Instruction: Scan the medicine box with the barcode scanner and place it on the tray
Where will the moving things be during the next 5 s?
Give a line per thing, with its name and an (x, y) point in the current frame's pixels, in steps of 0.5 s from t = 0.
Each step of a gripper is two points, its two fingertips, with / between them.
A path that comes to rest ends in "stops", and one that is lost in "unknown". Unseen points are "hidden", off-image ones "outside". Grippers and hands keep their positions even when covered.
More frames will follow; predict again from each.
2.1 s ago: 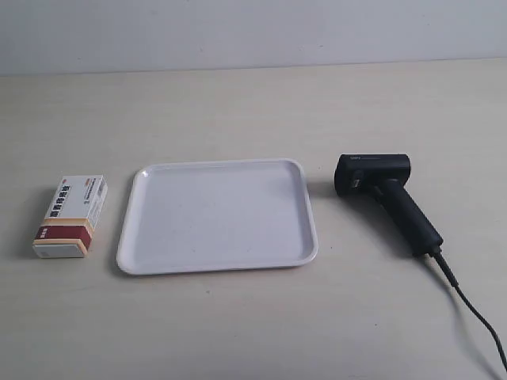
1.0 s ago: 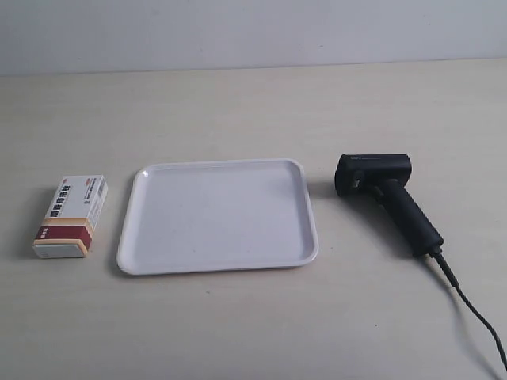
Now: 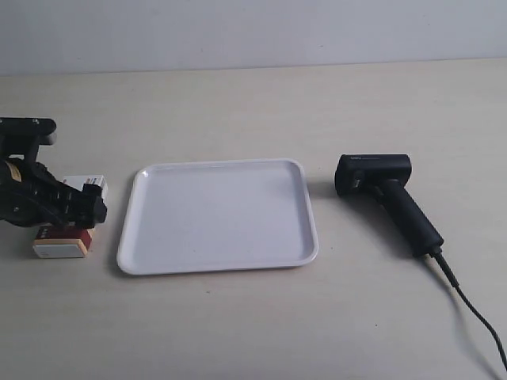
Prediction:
white and red medicine box: (71, 216) (72, 182) (164, 152) (190, 154) (190, 172) (189, 178) (190, 191) (184, 191) (179, 190) (183, 191) (187, 191)
black handheld barcode scanner: (389, 200) (389, 200) (389, 200) (389, 200) (390, 199) (396, 186) (399, 183) (402, 181) (408, 179) (407, 187) (405, 185)
robot's left gripper: (36, 209)/(104, 215) (52, 197)/(90, 204) (162, 121)/(176, 164) (179, 132)/(191, 176) (184, 157)/(193, 199) (183, 164)/(190, 206) (189, 173)/(191, 216) (190, 172)/(188, 216) (180, 172)/(181, 213) (193, 178)/(189, 221) (192, 172)/(188, 216)
robot's right gripper: outside outside outside (367, 187)/(421, 181) (375, 204)/(404, 196) (377, 197)/(406, 180) (383, 191)/(412, 175) (386, 186)/(415, 170) (396, 183)/(426, 167) (383, 196)/(411, 180) (409, 179)/(442, 163)

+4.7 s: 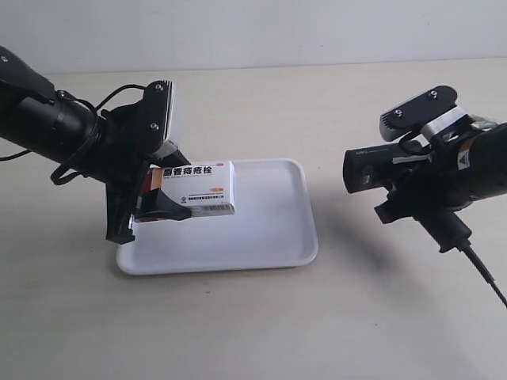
white and red medicine box: (186, 192) (188, 190) (191, 199) (192, 212) stops
black handheld barcode scanner: (406, 192) (404, 181) (392, 187) (386, 195) stops
robot's left gripper: (193, 175)/(189, 218) (190, 171)/(187, 214) (196, 190)/(200, 227) (193, 184)/(204, 243) (166, 97)/(176, 113) (66, 181)/(69, 184) outside outside outside outside outside
robot's right gripper: (389, 200)/(417, 185) (412, 185)/(444, 170) (372, 201)/(400, 191) (361, 200)/(414, 188) (463, 68)/(468, 68) outside outside stops

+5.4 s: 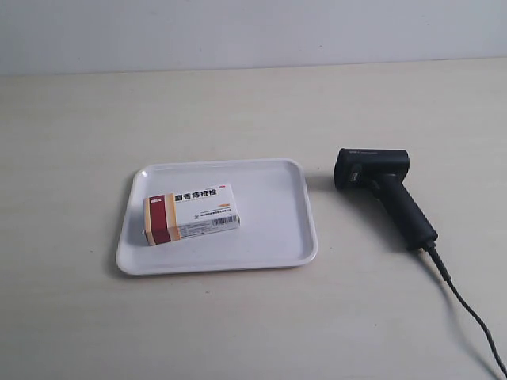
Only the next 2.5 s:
robot's right gripper: outside outside (505, 208)/outside outside outside outside

